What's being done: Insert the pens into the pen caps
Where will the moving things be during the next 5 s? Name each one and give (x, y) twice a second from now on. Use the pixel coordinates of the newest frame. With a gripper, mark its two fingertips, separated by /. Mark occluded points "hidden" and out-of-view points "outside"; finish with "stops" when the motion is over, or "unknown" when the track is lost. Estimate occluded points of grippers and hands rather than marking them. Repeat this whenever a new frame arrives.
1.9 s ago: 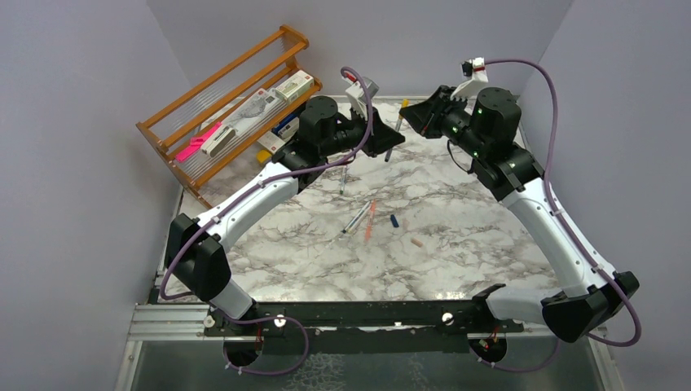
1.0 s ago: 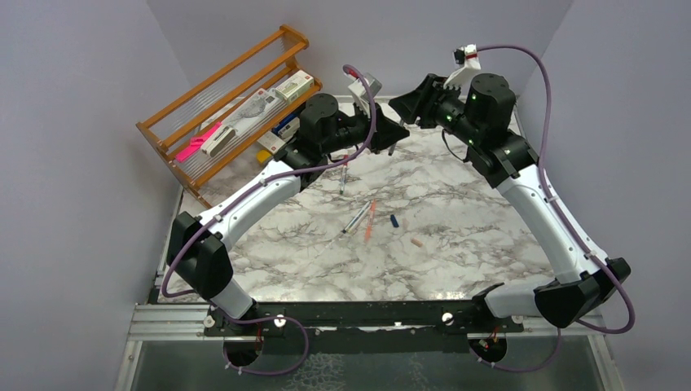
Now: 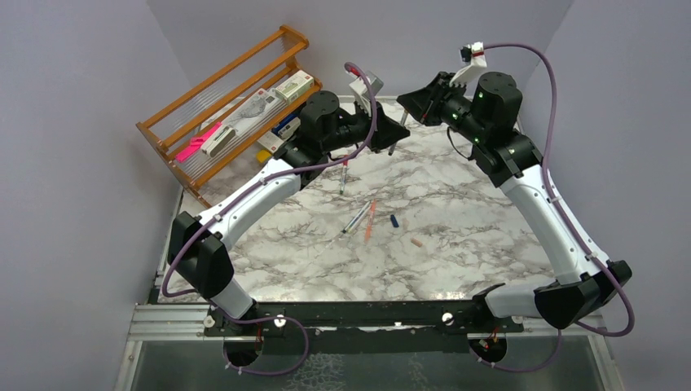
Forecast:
white pen with yellow cap: (401, 124) (410, 123) (415, 122) (399, 138) (374, 148) (359, 171) (354, 182) stops
robot's left gripper: (408, 129)/(409, 130) (419, 127)/(419, 128) (422, 125)/(422, 126) (407, 141)/(408, 142) (377, 152)/(378, 152) (360, 176)/(361, 176) (352, 187)/(353, 187) (349, 186)/(355, 186) (361, 163)/(361, 163) (353, 203)/(364, 204) (371, 212)/(383, 215)
robot's right gripper: (399, 98)/(402, 98) (412, 99)/(414, 99) (414, 97)/(417, 97) (402, 111)/(421, 114) (415, 122)/(435, 127) (415, 127)/(433, 131) (409, 135)/(427, 138) (406, 143)/(424, 146) (423, 173)/(424, 173) (403, 195)/(414, 196) (425, 182)/(436, 185)

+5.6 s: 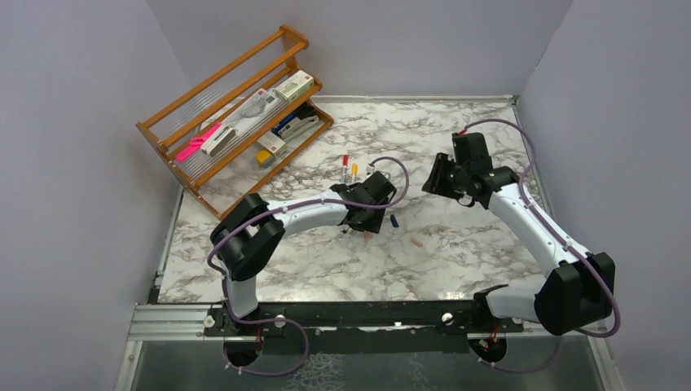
orange pen: (370, 220) (370, 220) hidden hidden hidden (411, 177) (378, 180) (354, 180) (354, 180) hidden hidden
robot's left gripper: (364, 225)/(376, 229) (368, 230)/(372, 231) (375, 227)/(375, 227) (402, 202)/(402, 202) (408, 197)/(410, 198) (411, 194)/(412, 195) (394, 193)/(395, 193) (357, 197)/(358, 197) (357, 195)/(358, 195) (350, 203)/(351, 203) (350, 203)/(351, 203)
robot's right gripper: (425, 187)/(436, 190) (424, 191)/(435, 194) (408, 189)/(423, 193) (397, 181)/(412, 184) (406, 181)/(408, 182) (402, 174)/(404, 175) (403, 173)/(416, 177) (414, 208)/(415, 209) (411, 225)/(421, 226) (409, 220)/(420, 221) (403, 222)/(411, 222)

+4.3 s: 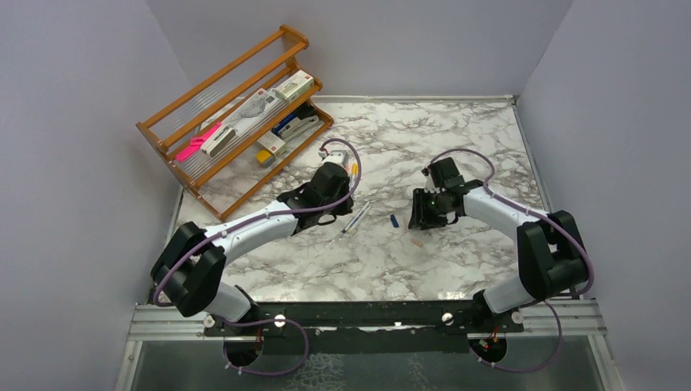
robot's right gripper: (410, 226)/(422, 226) (404, 218)/(415, 218) (407, 222)/(412, 222) (410, 219)/(412, 218) (397, 224)/(403, 220) (404, 213)/(407, 212) (419, 182)/(422, 182) (429, 182)/(431, 183) (436, 194)/(438, 194) (433, 191)/(435, 191) (424, 197)/(427, 197)

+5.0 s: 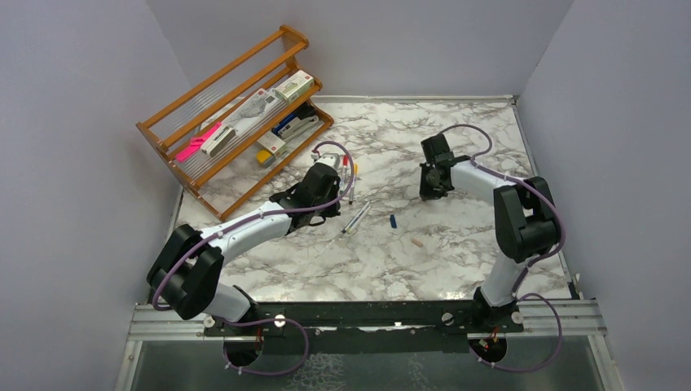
orange pen: (338, 178) (343, 173) (342, 165) (340, 163) (339, 164) (337, 164) (334, 164) stops
translucent pink pen cap: hidden hidden (424, 212) (424, 210) (424, 205) (421, 191) (425, 188) (424, 192) (422, 199) (421, 203) hidden
robot's left gripper: (338, 205)/(339, 205) (344, 195)/(346, 195) (345, 180)/(346, 180) (343, 182)/(344, 182) (341, 183)/(342, 183) (339, 182)/(341, 183) (336, 181)/(338, 181) stops
robot's right gripper: (424, 197)/(426, 197) (419, 186)/(437, 200) (421, 203)/(429, 217) (421, 207)/(427, 220) (419, 203)/(424, 216) (419, 189)/(425, 201) (424, 192)/(431, 200) (423, 191)/(430, 197) (420, 196)/(427, 201) stops

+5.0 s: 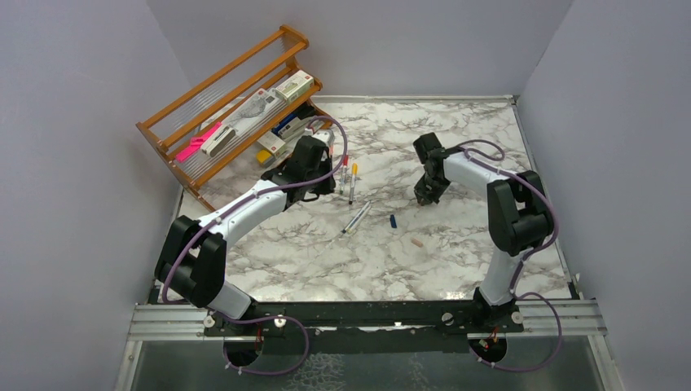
orange pen: (330, 164) (365, 166) (390, 174) (400, 176) (401, 174) (401, 173) (402, 173) (402, 173) (403, 174) (410, 171) (411, 170)
robot's left gripper: (333, 184)/(334, 184) (370, 185)/(371, 185) (406, 202)/(407, 203) (409, 201)/(410, 201) (409, 199)/(410, 199) (409, 199)/(410, 199) (409, 199)/(410, 199) (409, 199)/(410, 200) (409, 199)/(410, 200) (417, 193)/(418, 193) (418, 190)/(419, 190)
robot's right gripper: (422, 201)/(423, 203) (411, 155)/(413, 156) (413, 130)/(415, 130) (414, 131)/(416, 132) (414, 135)/(415, 136) (412, 137)/(414, 137) (413, 139)/(414, 139) (411, 143)/(413, 143) (409, 148)/(411, 148) (417, 147)/(418, 147) (420, 144)/(422, 144)

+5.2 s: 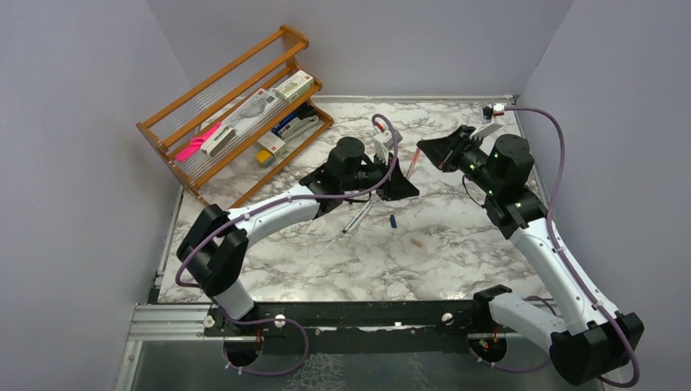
orange pen: (411, 170) (397, 160) hidden hidden (356, 188) (356, 189) hidden hidden hidden hidden hidden
translucent pink pen cap: (418, 151) (402, 142) hidden hidden hidden hidden hidden hidden hidden hidden hidden
robot's left gripper: (417, 189)/(418, 189) (407, 183)/(408, 183) (367, 191)/(368, 191) (358, 190)/(361, 190) (354, 196)/(357, 196) (353, 193)/(358, 193) (370, 186)/(378, 189) (358, 203)/(365, 208) (355, 209)/(362, 213) (350, 215)/(357, 219) (355, 219)/(355, 219)
robot's right gripper: (419, 142)/(421, 142) (417, 146)/(426, 147) (418, 153)/(427, 154) (419, 154)/(427, 155) (418, 156)/(426, 157) (416, 162)/(422, 163) (414, 179)/(420, 180) (414, 183)/(419, 185) stops

